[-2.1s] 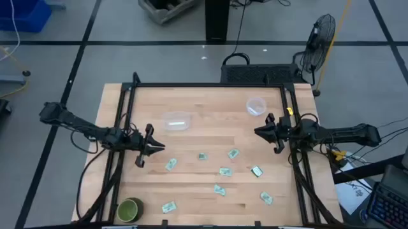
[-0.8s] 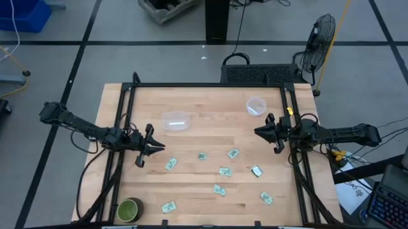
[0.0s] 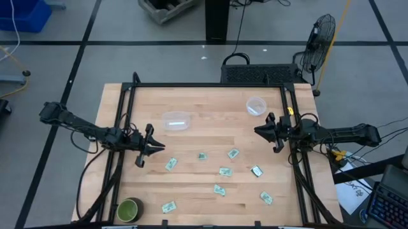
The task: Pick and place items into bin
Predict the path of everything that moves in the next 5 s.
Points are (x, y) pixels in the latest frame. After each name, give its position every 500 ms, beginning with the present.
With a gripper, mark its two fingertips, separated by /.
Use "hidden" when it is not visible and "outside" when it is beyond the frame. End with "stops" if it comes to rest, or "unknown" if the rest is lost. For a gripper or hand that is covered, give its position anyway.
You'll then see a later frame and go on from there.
robot's left gripper: (165, 147)/(165, 149) (165, 145)/(165, 148) (164, 142)/(163, 144) stops
robot's right gripper: (255, 130)/(254, 128) (257, 137)/(257, 135) (241, 165)/(240, 162) (225, 166)/(226, 157) (230, 162)/(232, 153) (228, 161)/(231, 152) (230, 158)/(232, 152) (231, 156)/(232, 153) (231, 155)/(231, 155) (231, 153)/(231, 153) (230, 157)/(230, 157)

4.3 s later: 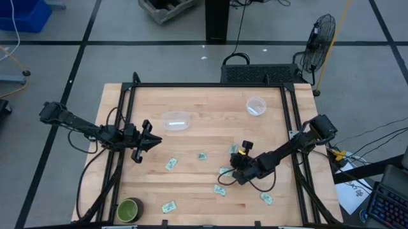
round clear plastic cup: (256, 106) (256, 106) (256, 106) (256, 106) (256, 106) (256, 106) (256, 106) (256, 106) (256, 106) (252, 111) (248, 113)
green and white packet: (233, 149) (233, 150) (232, 150) (232, 149) (236, 141) (240, 133) (244, 126) hidden hidden hidden hidden
robot's left gripper: (162, 139)/(161, 141) (162, 139)/(161, 141) (162, 139)/(161, 141) (162, 137)/(162, 139) (162, 137)/(162, 139) (162, 137)/(162, 139) (162, 137)/(162, 139) (162, 137)/(162, 139) (162, 137)/(162, 139) (162, 138)/(162, 140) (173, 150)/(172, 152)
robot's right gripper: (231, 154)/(231, 153) (230, 151)/(230, 151) (231, 157)/(233, 152) (231, 156)/(233, 149) (231, 152)/(232, 150) (230, 146)/(230, 146) (244, 120)/(245, 120) (253, 107)/(253, 107) (252, 107)/(253, 106) (243, 114)/(248, 110) (239, 119)/(243, 114)

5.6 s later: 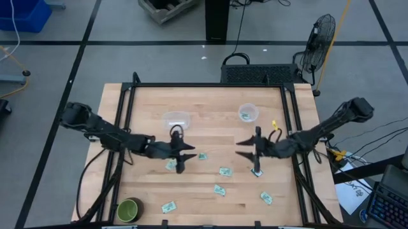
small folded green packet: (202, 156) (202, 156) (202, 156) (202, 156) (202, 156) (203, 157) (204, 158) (203, 159) (191, 143) hidden hidden
robot's left gripper: (196, 148)/(197, 155) (195, 143)/(199, 149) (197, 150)/(200, 155) (197, 150)/(200, 155) (198, 152)/(201, 157) (201, 154)/(204, 160) (201, 155)/(203, 161) (202, 157)/(202, 157) (193, 143)/(193, 143) (177, 115)/(178, 115) (176, 114)/(177, 114)
robot's right gripper: (236, 152)/(236, 145) (242, 168)/(242, 160) stops

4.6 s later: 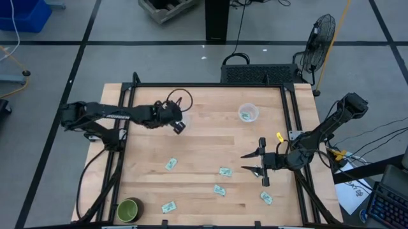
robot's left gripper: (176, 114)/(177, 115) (177, 113)/(178, 114) (194, 120)/(195, 120) (202, 144)/(202, 145) (205, 157)/(206, 158) stops
robot's right gripper: (241, 166)/(241, 158) (241, 166)/(241, 158) (241, 166)/(240, 158) (235, 173)/(234, 165) (241, 193)/(241, 185) (261, 198)/(262, 191) (263, 199)/(264, 192) (264, 196)/(265, 192) (262, 191)/(262, 191) (254, 184)/(254, 184) (246, 152)/(246, 152)

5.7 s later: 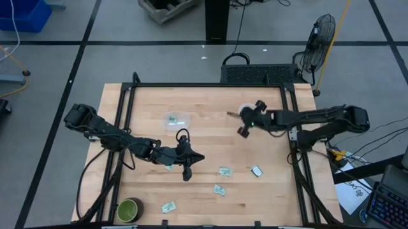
green and white packet: (225, 172) (225, 172) (225, 172) (225, 172) (225, 172) (225, 172) (226, 173) (226, 171) (220, 168) (210, 158) hidden
robot's left gripper: (205, 157)/(205, 158) (205, 157)/(205, 158) (205, 159)/(205, 160) (212, 158)/(213, 163) (220, 161)/(222, 169) (222, 163)/(223, 171) (221, 165)/(221, 173) (221, 168)/(221, 170) (218, 166)/(218, 167) (211, 155)/(211, 156) (188, 127)/(189, 128)
robot's right gripper: (242, 115)/(242, 115) (244, 109)/(244, 109) (239, 116)/(242, 111) (233, 145)/(234, 138) (237, 171)/(236, 163) stops

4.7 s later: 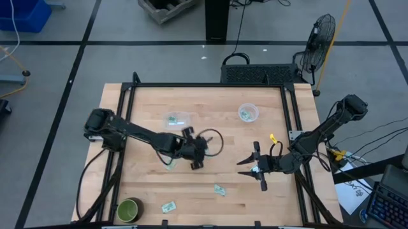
green and white packet: (205, 153) hidden hidden hidden hidden (175, 122) stops
dark-edged green packet: (256, 171) (256, 171) (256, 171) (256, 171) (256, 171) (256, 171) (256, 171) (255, 170) (252, 168) (246, 163) (243, 134)
robot's left gripper: (203, 145)/(203, 145) (182, 119)/(182, 120) (172, 116)/(173, 116) (176, 116)/(181, 122) (201, 132)/(204, 140) (209, 154)/(209, 164) stops
robot's right gripper: (238, 172)/(237, 165) (238, 172)/(237, 165) (238, 172)/(237, 165) (238, 172)/(237, 165) (244, 180)/(243, 174) (256, 181)/(257, 175) (256, 179)/(257, 173) (258, 173)/(259, 169) (254, 171)/(254, 170) (246, 167)/(246, 166) (242, 137)/(242, 137)

